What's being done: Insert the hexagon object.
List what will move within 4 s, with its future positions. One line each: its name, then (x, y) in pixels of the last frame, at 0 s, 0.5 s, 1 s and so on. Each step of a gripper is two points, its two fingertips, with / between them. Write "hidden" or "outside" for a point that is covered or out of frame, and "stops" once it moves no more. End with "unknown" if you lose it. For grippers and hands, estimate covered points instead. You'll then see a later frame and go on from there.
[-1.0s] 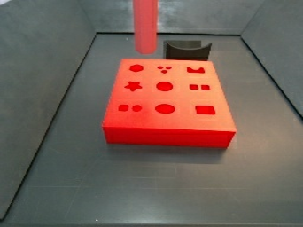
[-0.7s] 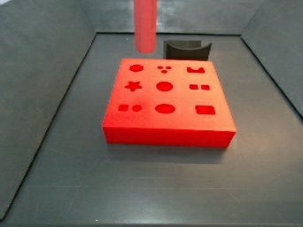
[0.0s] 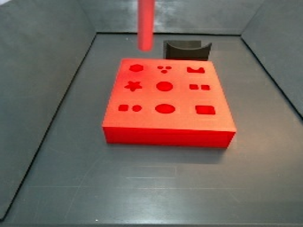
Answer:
red hexagonal peg: (146, 16) (144, 27) (138, 31) (137, 33) (133, 34) (134, 34) (133, 36) (128, 40) (132, 45)
gripper: outside (153, 0)/(135, 3) (146, 7)/(129, 9) (145, 11)/(127, 13) (140, 14)/(122, 17) (141, 14)/(123, 17) (140, 18)/(123, 21) (134, 21)/(116, 24) (139, 31)/(122, 33)

